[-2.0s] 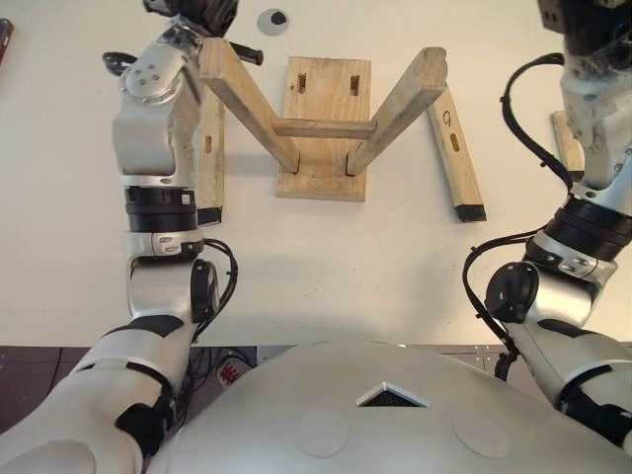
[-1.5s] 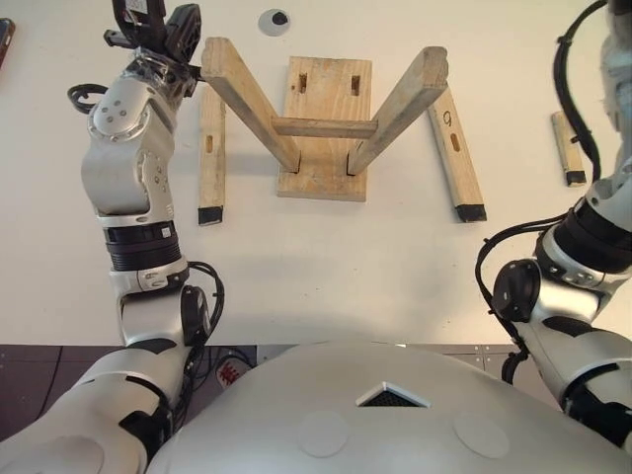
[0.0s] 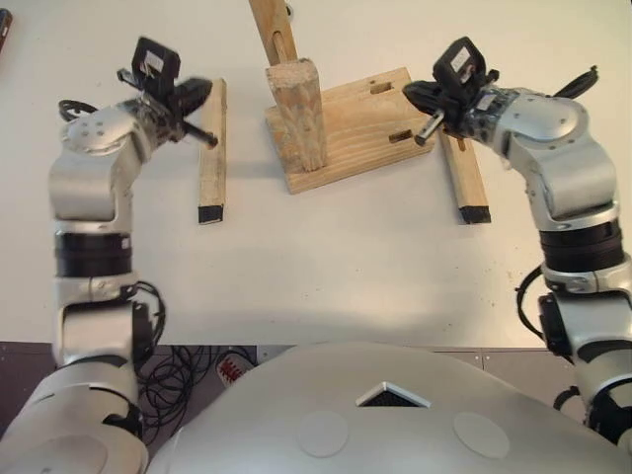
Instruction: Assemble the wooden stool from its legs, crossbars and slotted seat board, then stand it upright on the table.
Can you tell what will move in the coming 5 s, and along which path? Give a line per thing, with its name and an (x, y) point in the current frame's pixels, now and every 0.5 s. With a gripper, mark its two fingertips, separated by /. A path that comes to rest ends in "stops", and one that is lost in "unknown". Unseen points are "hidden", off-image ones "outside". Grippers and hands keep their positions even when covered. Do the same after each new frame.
partly assembled wooden stool: (331, 111) (330, 112) (323, 111) (315, 114) (337, 128) (358, 142) (347, 132) (345, 116) stops
left gripper: (207, 81)/(211, 85) (281, 227)/(282, 231) (323, 209)/(324, 213) (314, 173)/(317, 177) (309, 172)/(313, 176) (304, 172)/(308, 176) (295, 162)/(299, 166) (278, 120)/(284, 123) (259, 100)/(265, 102) (253, 87)/(260, 88) (250, 73)/(258, 74)
right gripper: (403, 91)/(406, 86) (402, 171)/(405, 167) (388, 146)/(391, 142) (366, 161)/(369, 156) (383, 185)/(386, 180) (400, 210)/(403, 205) (389, 174)/(392, 169) (461, 55)/(466, 47) (535, 125)/(563, 115) (550, 154)/(581, 144) (552, 160)/(580, 152)

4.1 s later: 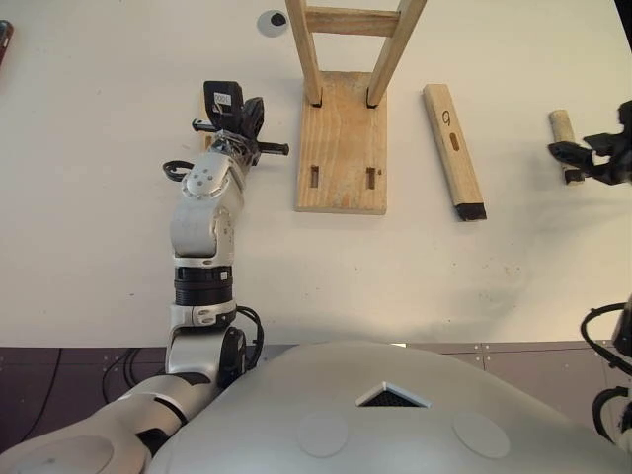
slotted wooden leg: (212, 154) hidden hidden hidden (212, 154) (212, 154) (212, 154) (212, 154) (210, 158) (203, 167) (197, 176)
short wooden crossbar: (568, 148) (568, 148) (568, 148) (560, 138) hidden (464, 4) (346, 43) (228, 82) (159, 111) (163, 124) (167, 137)
left gripper: (255, 98)/(262, 99) (252, 84)/(260, 85) (250, 71)/(258, 72) (225, 31)/(231, 30) outside outside outside outside (130, 96)/(142, 85) (138, 111)/(150, 101) (146, 125)/(158, 118)
right gripper: (549, 149)/(583, 138) (551, 155)/(581, 146) (552, 161)/(579, 153) (558, 160)/(577, 152) outside outside outside outside (473, 16)/(480, 11) (461, 13)/(468, 9) (450, 10)/(457, 6)

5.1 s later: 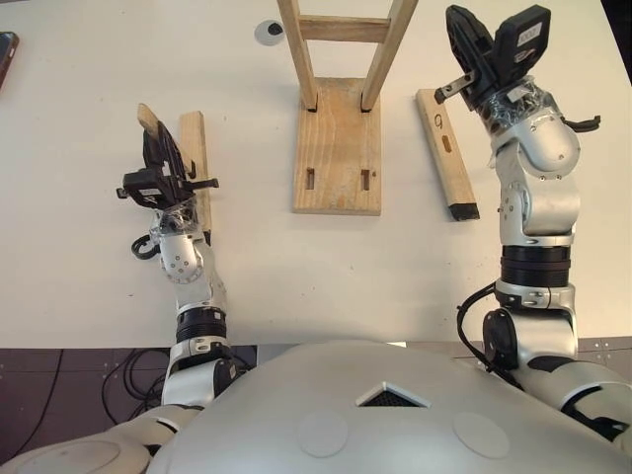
slotted wooden leg: (196, 178) (188, 183) (179, 189) (168, 195) (189, 158) (221, 106) (217, 115) (212, 123) (201, 123) (189, 124) (185, 123)
short wooden crossbar: (168, 139) (153, 145) (140, 152) (130, 160) (155, 124) (193, 72) (192, 74) (190, 77) (179, 81) (169, 86) (160, 86)
left gripper: (147, 128)/(160, 121) (142, 148)/(165, 145) (142, 174)/(173, 173) (149, 210)/(185, 207) (173, 191)/(206, 189) (197, 138)/(227, 139) (182, 91)/(219, 96) (168, 55)/(209, 63) (159, 63)/(190, 66) (150, 72)/(171, 70) (149, 100)/(172, 99)
right gripper: (447, 10)/(454, 6) (452, 15)/(459, 10) (460, 26)/(467, 21) (472, 45)/(479, 41) (463, 47)/(470, 43) (445, 40)/(452, 36) (444, 45)/(450, 41) (442, 49)/(449, 45) (440, 50)/(446, 46) stops

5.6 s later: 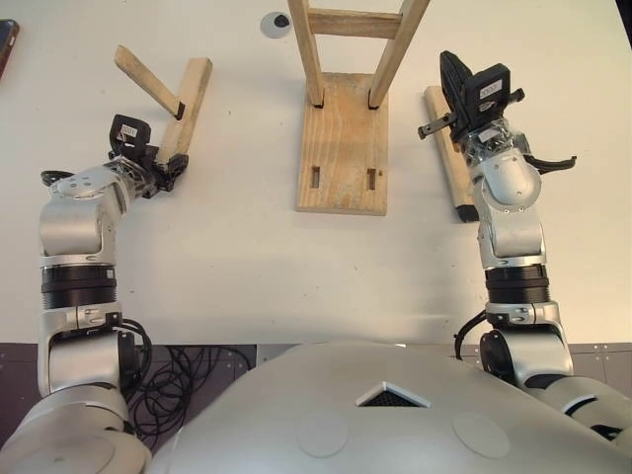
slotted wooden leg: (186, 119) (167, 28) hidden (425, 5) (444, 6) (458, 22) (459, 49) (451, 76) (437, 104) (440, 105) (443, 107)
short wooden crossbar: (150, 83) hidden hidden hidden hidden hidden (369, 41) (364, 66) (355, 107) (359, 108) (362, 109)
left gripper: (156, 149)/(187, 156) (138, 60)/(173, 69) outside (393, 0)/(431, 2) (385, 13)/(419, 29) (349, 15)/(380, 35) (298, 4)/(329, 14) (249, 0)/(273, 4) (201, 1)/(214, 0) (197, 3)/(208, 2) (192, 6)/(202, 3)
right gripper: (440, 54)/(447, 51) (534, 10)/(548, 8) outside outside outside outside outside outside (438, 66)/(441, 21) (445, 73)/(446, 29) (451, 81)/(451, 37)

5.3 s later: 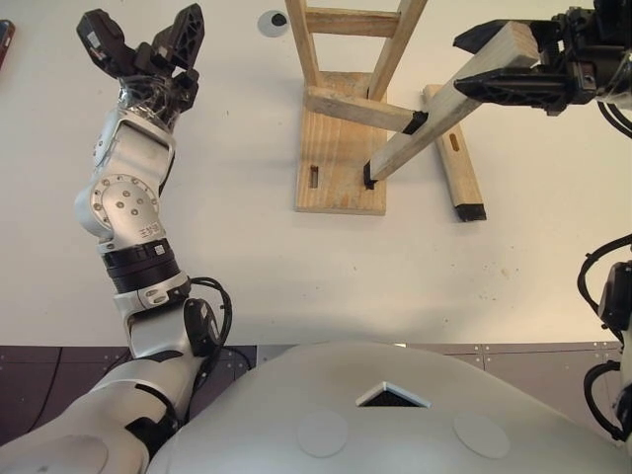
partly assembled wooden stool: (346, 113) (346, 113) (346, 113) (347, 111) (349, 108) (351, 104) (344, 101) (334, 98) (324, 95) (306, 73) (292, 57)
slotted wooden leg: (444, 108) (448, 103) (452, 99) (455, 96) (460, 93) (465, 90) (450, 93) (431, 97) (411, 101) (370, 151) (381, 118)
short wooden crossbar: (364, 110) (369, 105) (377, 95) (382, 88) (388, 87) (393, 85) (379, 87) (360, 90) (341, 92) (359, 108) (342, 80)
left gripper: (190, 7)/(199, 4) (189, 11)/(197, 8) (189, 28)/(196, 23) (193, 38)/(201, 32) (196, 42)/(203, 36) (198, 46)/(206, 40) (201, 42)/(209, 36) (205, 36)/(213, 31) (209, 31)/(217, 26) (237, 137)/(250, 153) outside
right gripper: (454, 85)/(453, 42) (461, 77)/(458, 37) (468, 71)/(465, 37) (472, 67)/(469, 36) (477, 65)/(475, 34) (482, 64)/(480, 31) (464, 72)/(464, 38) (440, 83)/(442, 48) (417, 94)/(420, 57) (410, 180)/(427, 139) (416, 136)/(430, 91)

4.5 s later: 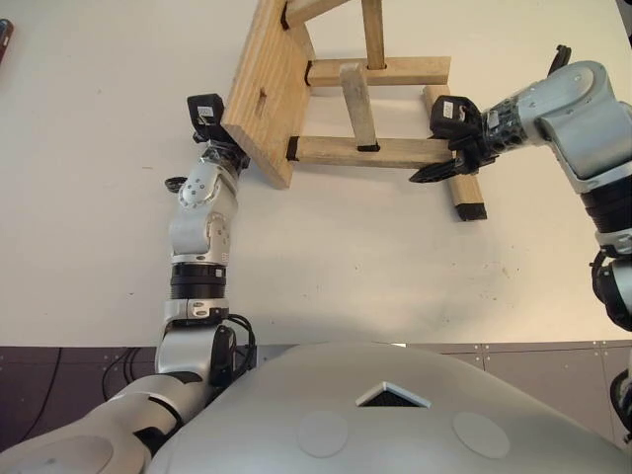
partly assembled wooden stool: (306, 73) (292, 57) (287, 65) (295, 77) (295, 80) (300, 84) (328, 92) (345, 97) (345, 99) stops
slotted wooden leg: (370, 151) (381, 118) (386, 76) (367, 63) (359, 66) (360, 72) (402, 90) (426, 103) (422, 108) (418, 113) (416, 116)
short wooden crossbar: (359, 108) (342, 80) (318, 69) (301, 77) (293, 85) (294, 93) (332, 106) (354, 115) (350, 119) (345, 122) (343, 124)
left gripper: (237, 137)/(250, 153) outside (233, 79)/(249, 80) (260, 101)/(275, 104) (258, 105)/(269, 106) (263, 110)/(271, 109) (298, 114)/(305, 117) (295, 110)/(302, 114) (234, 94)/(242, 96) (174, 79)/(182, 77) (124, 59)/(133, 54)
right gripper: (410, 180)/(427, 139) (416, 136)/(430, 91) (402, 83)/(407, 39) (371, 59)/(369, 20) (356, 65)/(354, 27) (353, 74)/(351, 37) (401, 95)/(400, 56) (432, 118)/(436, 81) (437, 145)/(453, 116) (443, 172)/(469, 150) (446, 185)/(479, 171)

